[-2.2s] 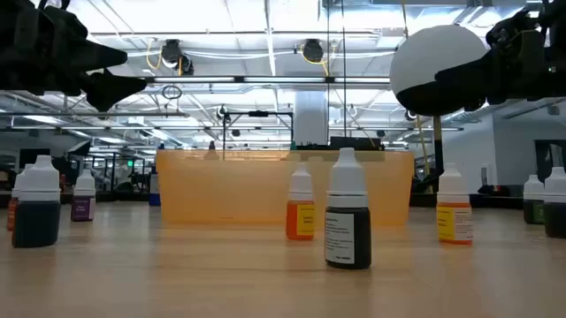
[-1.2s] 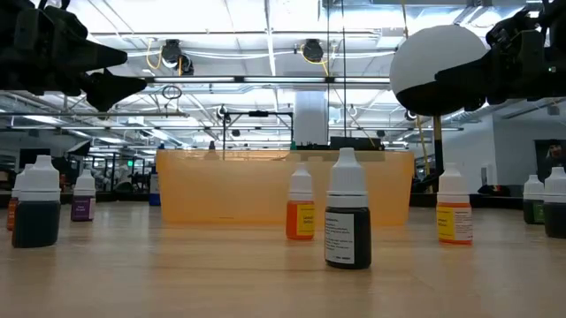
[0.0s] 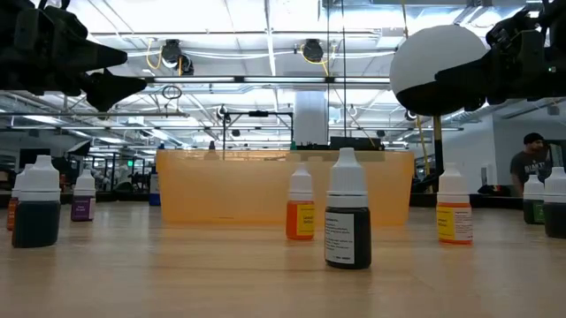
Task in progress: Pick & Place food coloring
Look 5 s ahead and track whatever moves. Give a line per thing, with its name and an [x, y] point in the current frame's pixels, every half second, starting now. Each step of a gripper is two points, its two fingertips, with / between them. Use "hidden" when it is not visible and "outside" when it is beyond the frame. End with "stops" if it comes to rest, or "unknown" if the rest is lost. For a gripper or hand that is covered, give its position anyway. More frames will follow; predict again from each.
green food coloring bottle: [533, 200] [533, 200] [533, 200] [533, 200] [533, 200] [533, 200] [533, 200] [534, 200] [536, 200] [521, 197] [488, 175]
robot's right gripper: [434, 85]/[428, 92] [434, 85]/[428, 92] [436, 82]/[429, 96] [448, 61]/[438, 85] [513, 100]/[512, 112] [509, 147]/[502, 144] [518, 163]/[515, 159] [524, 180]/[526, 174] [532, 192]/[535, 185] [536, 191]/[537, 187] [481, 173]/[480, 172]

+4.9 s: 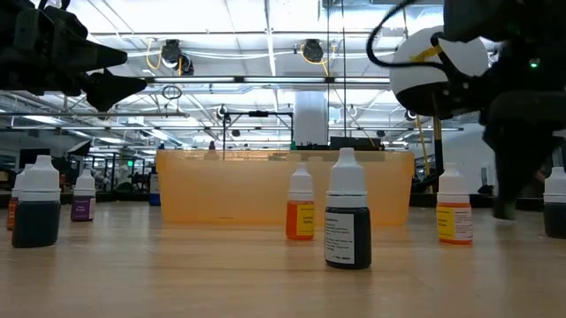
green food coloring bottle: [507, 195] [404, 92] [334, 28] hidden hidden hidden hidden hidden hidden hidden hidden
robot's right gripper: [499, 185]/[498, 184] [378, 50]/[379, 51] [317, 75]/[318, 76] [343, 174]/[342, 174] [344, 193]/[343, 192] [336, 129]/[337, 130] [521, 43]/[516, 50] outside outside outside outside

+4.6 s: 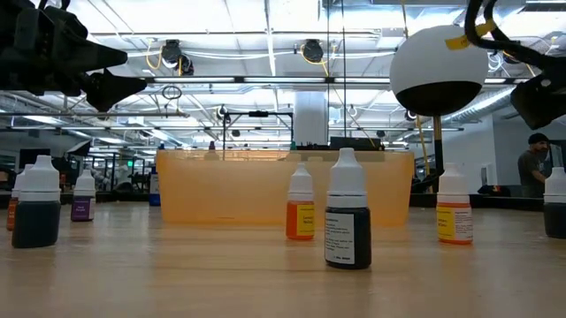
dark food coloring bottle: hidden hidden hidden [417, 16] [329, 57] hidden hidden hidden hidden hidden hidden
robot's right gripper: outside outside outside [397, 5]/[397, 10] [314, 59]/[314, 61] [353, 158]/[351, 157] [359, 188]/[356, 187] [359, 188]/[354, 187] [358, 180]/[350, 179] [419, 80]/[415, 91] [553, 128]/[536, 132]

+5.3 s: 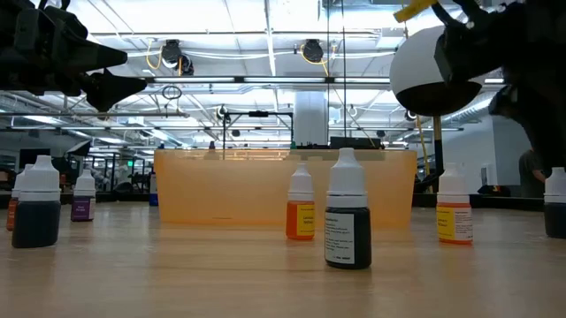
blue food coloring bottle: [558, 203] [533, 204] [529, 204] [532, 204] [542, 202] [534, 195] [450, 109] [365, 23] [334, 84] hidden hidden
robot's right gripper: outside/[561, 174] [555, 186]/[536, 189] [546, 182]/[528, 185] [517, 168]/[502, 170] [542, 202]/[523, 198] [548, 201]/[530, 197] [531, 198]/[523, 197] [368, 20]/[366, 23] [335, 88]/[335, 89] [356, 167]/[355, 167] [372, 185]/[371, 185]

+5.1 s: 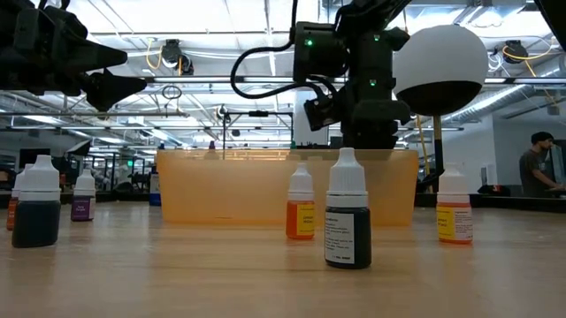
orange bottle with yellow label: [454, 205] [454, 205] [454, 205] [454, 205] [477, 219] [493, 221] [515, 222] [540, 223] [555, 223] [549, 224] [543, 224]
robot's right gripper: [373, 186]/[372, 185] [365, 170]/[363, 170] [425, 105]/[403, 117] [447, 158]/[418, 158] [478, 181]/[445, 180] [508, 215]/[471, 206] [528, 216]/[492, 210] outside/[558, 156] outside/[542, 179] outside/[519, 204] [558, 213]/[507, 205]

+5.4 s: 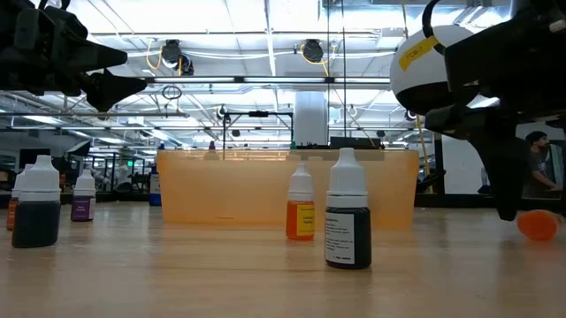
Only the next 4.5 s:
orange bottle with yellow label: [539, 224] [534, 224] [519, 186] [455, 69] [442, 65] [394, 53] [385, 61] [375, 68] [371, 72] [371, 72]
robot's left gripper: [150, 83]/[131, 58] [150, 84]/[131, 58] [150, 83]/[131, 58] [150, 83]/[131, 58] [150, 74]/[130, 47] [171, 80]/[152, 47] [317, 58]/[326, 49] [362, 75]/[384, 69] [369, 65]/[383, 61] [372, 65]/[378, 63]
robot's right gripper: [562, 212]/[508, 205] outside/[514, 225] [539, 219]/[526, 217] [453, 70]/[444, 73] [441, 70]/[432, 72] [393, 59]/[387, 61] [371, 73]/[367, 74] stops

